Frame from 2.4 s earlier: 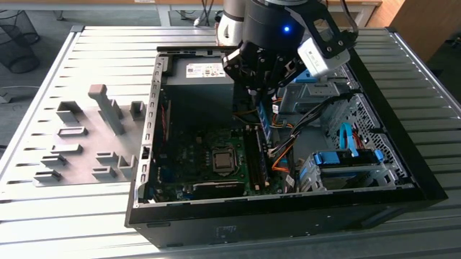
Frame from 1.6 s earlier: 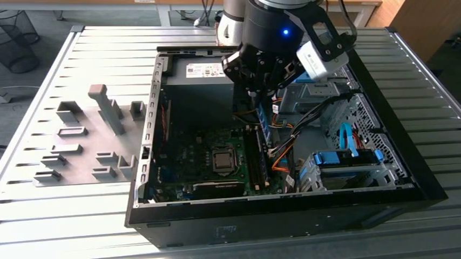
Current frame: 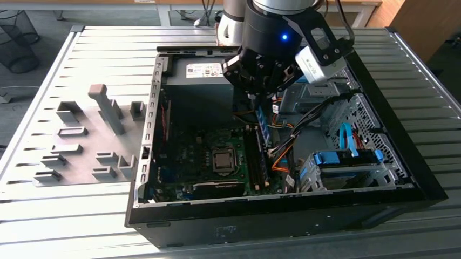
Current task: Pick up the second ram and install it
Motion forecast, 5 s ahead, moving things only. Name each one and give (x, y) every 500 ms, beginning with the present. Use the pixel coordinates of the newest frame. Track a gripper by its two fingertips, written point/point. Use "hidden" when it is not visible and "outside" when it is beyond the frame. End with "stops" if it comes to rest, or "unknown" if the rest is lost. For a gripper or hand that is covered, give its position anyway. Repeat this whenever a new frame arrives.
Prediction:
blue RAM stick: (262, 124) (262, 125) (262, 126) (262, 126) (262, 127) (262, 128) (262, 129) (261, 130) (261, 131) (260, 133) (260, 136)
gripper: (258, 109)/(256, 109) (258, 109)/(256, 110) (258, 110)/(256, 110) (258, 111)/(255, 111) (257, 111)/(255, 111) (257, 112)/(255, 112) (257, 113)/(255, 113) (257, 114)/(255, 114) (256, 115)/(254, 116) (256, 117)/(254, 118) (255, 120)/(253, 121)

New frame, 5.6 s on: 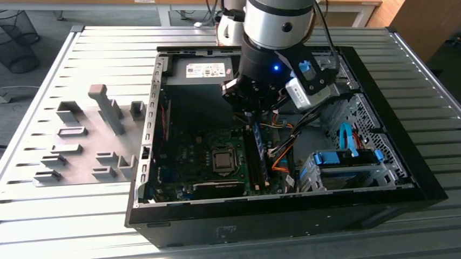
blue RAM stick: (259, 140) (258, 141) (258, 142) (257, 144) (257, 145) (257, 145) (257, 145) (257, 147) (256, 149) (256, 152) (256, 153)
gripper: (254, 124)/(252, 124) (254, 126)/(252, 126) (254, 126)/(252, 126) (253, 128)/(251, 129) (253, 130)/(251, 130) (253, 130)/(251, 130) (253, 130)/(251, 130) (253, 132)/(251, 133) (253, 135)/(251, 135) (252, 138)/(251, 138) (252, 141)/(250, 141)

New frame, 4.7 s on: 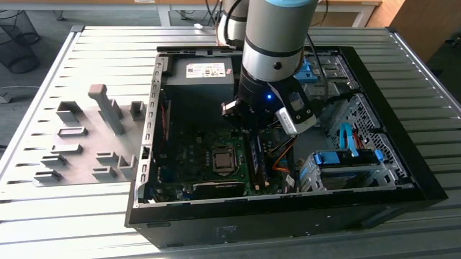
gripper: (252, 139)/(250, 139) (252, 142)/(250, 142) (252, 143)/(250, 143) (252, 143)/(251, 143) (252, 144)/(250, 144) (252, 146)/(250, 146) stops

